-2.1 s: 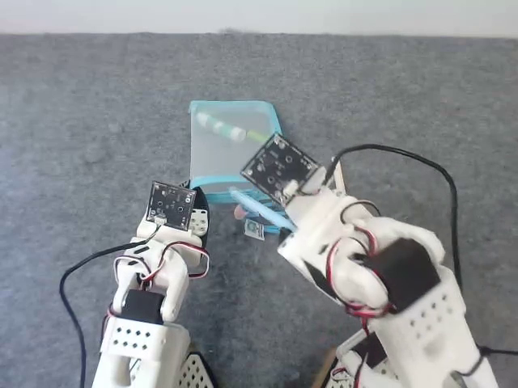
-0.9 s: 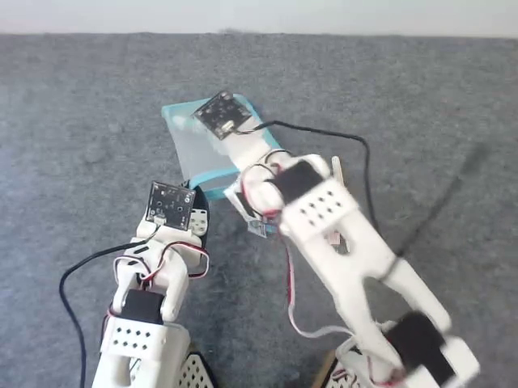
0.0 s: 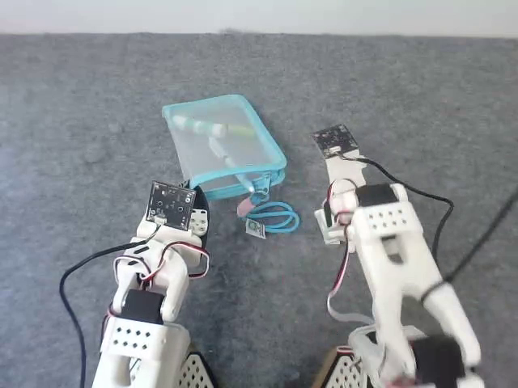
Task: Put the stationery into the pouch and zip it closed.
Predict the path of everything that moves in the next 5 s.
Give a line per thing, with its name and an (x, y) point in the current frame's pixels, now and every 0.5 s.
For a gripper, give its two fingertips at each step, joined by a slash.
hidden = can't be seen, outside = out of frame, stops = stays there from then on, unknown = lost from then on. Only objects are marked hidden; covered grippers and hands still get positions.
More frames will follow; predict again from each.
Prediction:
light blue pen: (232, 165) (232, 165) (232, 165) (232, 165) (232, 165) (232, 165) (232, 165) (232, 164) (228, 156) stops
cream pastel pen: hidden (343, 204) (343, 204) (350, 200) (332, 202) (263, 217) (261, 215) (248, 192) (233, 172) (221, 159) (217, 157)
right gripper: (333, 215)/(351, 211) (338, 213)/(356, 209) (339, 209)/(353, 207) (346, 205)/(355, 203) (334, 211)/(342, 208) (278, 234)/(284, 228) (278, 234)/(285, 227) (257, 203)/(263, 197) (238, 182)/(246, 175) (252, 177)/(269, 167) (297, 204)/(316, 196)

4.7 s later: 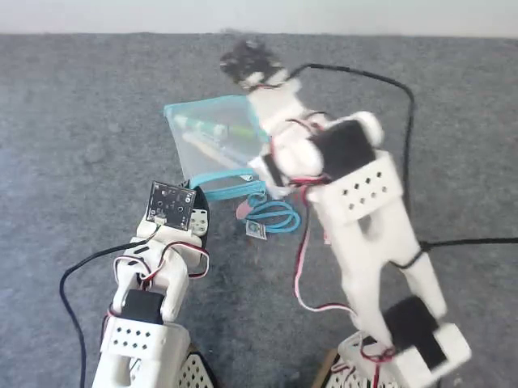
cream pastel pen: (217, 157) (217, 157) (217, 157) (217, 157) (217, 157) (217, 157) (216, 157) (213, 156) (210, 153) (208, 150) (206, 149)
pink rectangular eraser: (330, 224) (330, 224) (330, 224) hidden hidden (280, 216) hidden hidden hidden hidden (191, 151)
right gripper: (268, 178)/(286, 168) (316, 221)/(336, 215) (321, 220)/(341, 216) (321, 220)/(335, 217) (322, 224)/(334, 221) (296, 223)/(305, 217) (258, 205)/(267, 197) (228, 178)/(237, 170) (207, 165)/(222, 155) (216, 158)/(232, 147) (240, 156)/(257, 147)

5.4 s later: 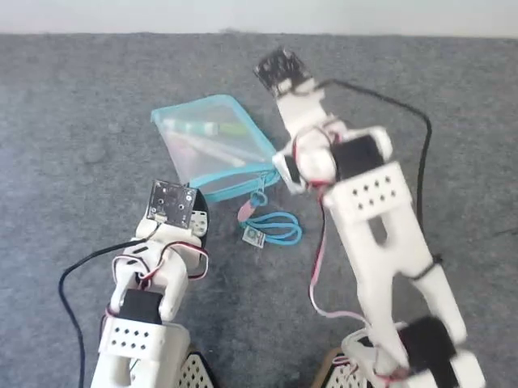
translucent blue zip pouch: (215, 146) (219, 154) (219, 154) (219, 154) (219, 154) (215, 155) (217, 154) (222, 152) (220, 155) (216, 169) (215, 174)
cream pastel pen: (206, 149) (208, 154) (208, 154) (208, 154) (208, 154) (207, 156) (212, 155) (220, 154) (218, 158) hidden hidden
left gripper: (189, 183)/(193, 185) (187, 188)/(192, 190) (187, 188)/(192, 190) (187, 188)/(192, 190) (187, 188)/(192, 190) (185, 186)/(190, 188) (195, 193)/(211, 198) (209, 204)/(239, 210) (229, 202)/(262, 222) (231, 206)/(260, 221) (226, 207)/(249, 217)
right gripper: (287, 174)/(306, 167) (271, 209)/(308, 176) (256, 200)/(288, 164) (258, 196)/(288, 163) (258, 181)/(276, 154) (258, 173)/(267, 162) (259, 171)/(265, 164) (259, 169)/(265, 162) (258, 178)/(264, 172) (258, 195)/(264, 188) (259, 201)/(266, 194)

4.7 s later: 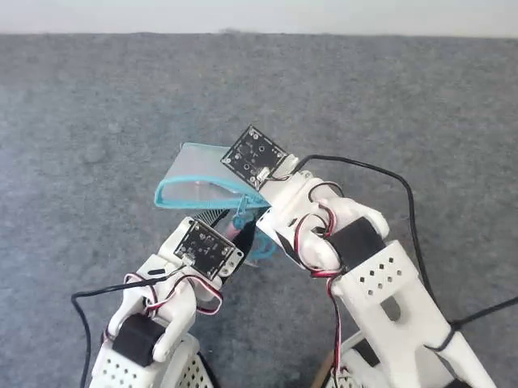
translucent blue zip pouch: (215, 175) (216, 173) (217, 170) (218, 168) (217, 165) (215, 163) (211, 163) (211, 163) (216, 161) (221, 159) (223, 158)
left gripper: (230, 208)/(256, 219) (224, 206)/(244, 215) (218, 204)/(233, 212) (213, 203)/(223, 209) stops
right gripper: (258, 203)/(265, 196) (260, 199)/(267, 192) (262, 195)/(270, 189) (264, 191)/(272, 186) (263, 187)/(271, 180) (261, 183)/(269, 175) (253, 183)/(261, 175) (252, 184)/(261, 176) (263, 188)/(274, 177) (275, 192)/(288, 179) (278, 197)/(300, 177)

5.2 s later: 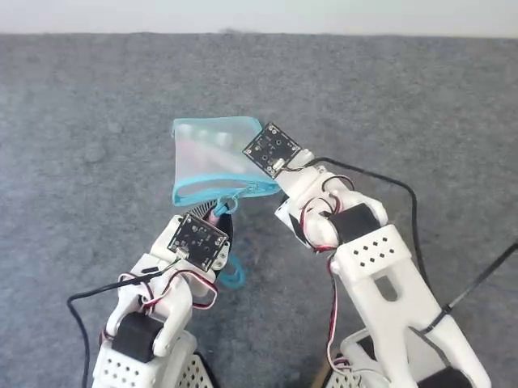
left gripper: (216, 200)/(226, 207) (216, 200)/(226, 207) (216, 200)/(226, 207) (216, 200)/(226, 207) (216, 200)/(226, 207) (216, 200)/(226, 207) (216, 200)/(226, 207) (214, 199)/(224, 206) (207, 196)/(217, 201) stops
right gripper: (278, 200)/(304, 175) (271, 208)/(305, 172) (271, 209)/(303, 172) (263, 207)/(293, 172) (258, 196)/(289, 157) (254, 193)/(276, 164) (251, 190)/(264, 174) (251, 187)/(259, 180) (258, 185)/(265, 178) (262, 185)/(270, 178) (262, 185)/(270, 178)

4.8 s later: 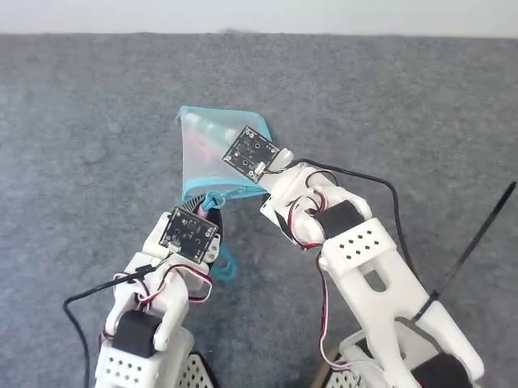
translucent blue zip pouch: (226, 154) (226, 154) (226, 154) (227, 152) (231, 151) (230, 152) (229, 153) (232, 155) (249, 159) stops
green and white marker: (223, 133) (223, 133) (223, 133) (225, 132) (230, 129) (229, 130) (229, 131) (231, 133) (241, 134) stops
light blue pen: (232, 158) (232, 158) (232, 158) (233, 156) (236, 154) (235, 155) (234, 155) (238, 156) (257, 157) stops
cream pastel pen: (216, 154) (216, 154) (216, 154) (217, 153) (221, 151) (220, 152) (219, 153) (224, 155) (246, 159) stops
pink rectangular eraser: (200, 147) (200, 147) (200, 147) (201, 146) (205, 143) (203, 144) (202, 145) (206, 147) (223, 155) stops
left gripper: (205, 195)/(215, 200) (205, 195)/(215, 200) (205, 195)/(215, 200) (200, 193)/(210, 198) (182, 187)/(193, 192) (181, 187)/(192, 192) (181, 187)/(192, 192) (190, 190)/(201, 195) (227, 203)/(240, 212) (219, 197)/(245, 215) (211, 194)/(246, 217)
right gripper: (262, 185)/(270, 178) (262, 185)/(270, 178) (262, 185)/(270, 178) (264, 185)/(271, 178) (270, 185)/(278, 177) (283, 186)/(296, 176) (297, 188)/(314, 175) (306, 190)/(326, 176) (298, 195)/(316, 179) stops

